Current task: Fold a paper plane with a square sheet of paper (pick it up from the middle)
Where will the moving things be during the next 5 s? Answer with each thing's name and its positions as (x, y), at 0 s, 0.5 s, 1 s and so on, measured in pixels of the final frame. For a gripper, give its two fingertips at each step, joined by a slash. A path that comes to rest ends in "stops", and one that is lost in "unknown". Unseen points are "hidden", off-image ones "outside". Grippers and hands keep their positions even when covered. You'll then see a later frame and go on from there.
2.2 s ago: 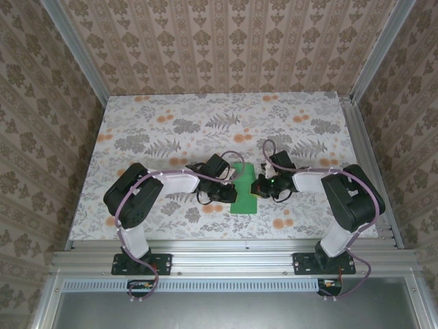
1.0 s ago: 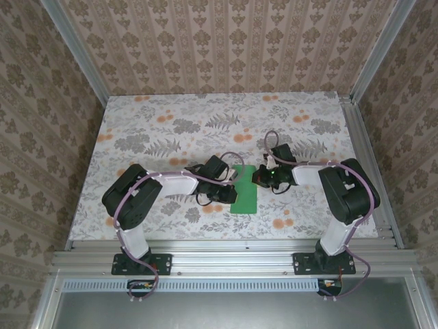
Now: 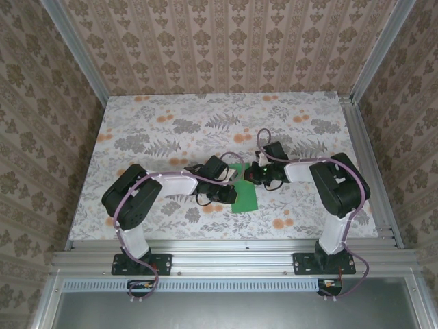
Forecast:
robot's left gripper: (232, 201)/(233, 201) (231, 201)/(233, 201) (231, 201)/(232, 201) (231, 200)/(233, 200) (231, 201)/(232, 201) (231, 200)/(232, 200) (230, 200)/(232, 201) (227, 200)/(232, 201) (218, 201)/(227, 201) (225, 208)/(233, 207) (226, 206)/(231, 205)
robot's right gripper: (244, 178)/(244, 178) (248, 172)/(248, 172) (255, 164)/(256, 164) (244, 169)/(244, 170) (245, 167)/(245, 168) (253, 161)/(253, 162) (249, 178)/(251, 179) (249, 197)/(250, 198) stops

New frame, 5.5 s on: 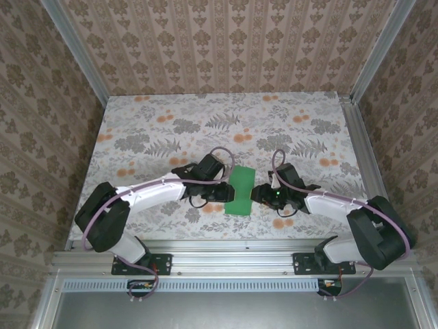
green sheet of paper: (240, 191) (240, 190) (240, 190) (237, 185) (233, 179) (229, 173) (229, 169) (229, 169) (228, 170) (227, 171) (226, 173)
robot's left gripper: (225, 197)/(231, 197) (229, 203)/(234, 204) (230, 206)/(233, 207) (227, 201)/(233, 201) (211, 188)/(222, 186) (211, 191)/(220, 187) (209, 193)/(218, 189) (210, 188)/(217, 185) (212, 185)/(216, 183) (213, 183)/(216, 182) (212, 188)/(213, 188)
robot's right gripper: (251, 197)/(259, 201) (247, 197)/(255, 202) (241, 196)/(247, 200) (241, 196)/(241, 197) (235, 184)/(235, 185) (231, 176)/(232, 176) (231, 173)/(231, 174) (231, 173)/(231, 173) (231, 174)/(231, 175) (231, 176)/(231, 176) (228, 180)/(229, 180)

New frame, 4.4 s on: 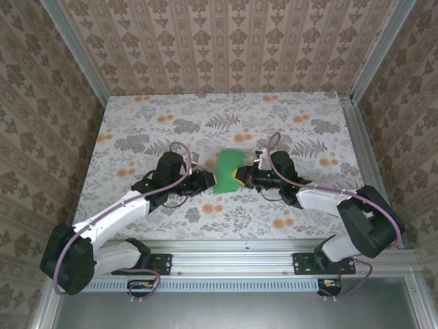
green sheet of paper: (228, 171) (226, 171) (229, 180) (232, 188) (235, 194) (237, 196) (237, 196) (237, 195) stops
robot's left gripper: (212, 183)/(216, 181) (213, 187)/(214, 186) (213, 197)/(213, 197) (216, 202)/(216, 202) (219, 204)/(219, 204) (223, 206)/(223, 206) (229, 205)/(230, 205) (235, 205)/(236, 205) (236, 204)/(237, 204) (239, 202)/(240, 202) (241, 200)/(242, 200)
robot's right gripper: (231, 176)/(231, 176) (230, 178)/(230, 178) (227, 191)/(228, 192) (232, 197)/(238, 201) (243, 200)/(251, 203) (244, 202)/(247, 203) (244, 203)/(246, 203) (242, 200)/(245, 201) (249, 197)/(252, 198) stops

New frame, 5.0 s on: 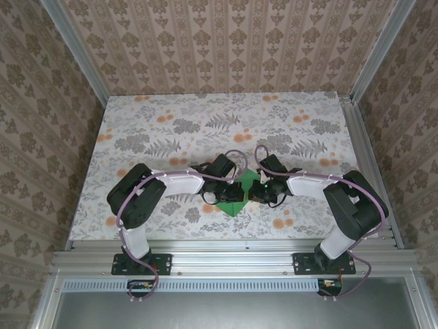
robot's left gripper: (241, 200)/(242, 200) (241, 201)/(242, 201) (240, 201)/(242, 201) (240, 201)/(247, 200) (242, 199)/(248, 199) (242, 199)/(245, 198) (242, 198)/(244, 198) (241, 198)/(243, 197) (237, 187)/(239, 187) (236, 190)/(238, 190) (234, 190)/(236, 190)

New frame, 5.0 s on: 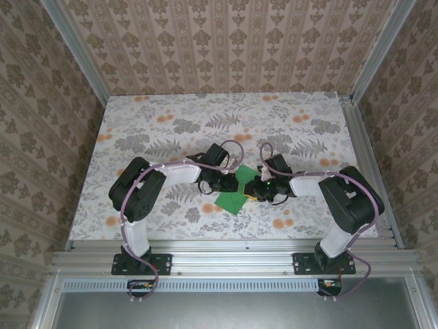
robot's right gripper: (243, 194)/(246, 196) (244, 192)/(248, 194) (244, 193)/(248, 195) (244, 197)/(249, 199) (244, 196)/(245, 196) (246, 197)/(246, 197) (245, 197)/(246, 197) (245, 197)/(246, 197) (246, 197)/(246, 197) (247, 194)/(251, 196) (238, 203)/(239, 203)

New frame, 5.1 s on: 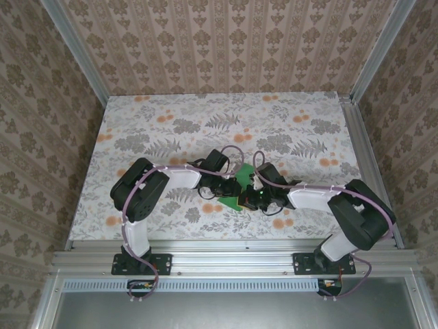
robot's left gripper: (238, 195)/(240, 195) (238, 195)/(240, 195) (238, 195)/(240, 195) (237, 195)/(239, 195) (237, 195)/(239, 195) (237, 195)/(239, 195) (237, 194)/(238, 194) (234, 191)/(236, 191) (232, 184)/(234, 184) (230, 176)/(232, 176) (237, 187)/(239, 187)
robot's right gripper: (237, 204)/(238, 204) (236, 206)/(237, 207) (235, 208)/(236, 208) (235, 211)/(236, 211) (238, 215)/(238, 215) (242, 198)/(243, 198) stops

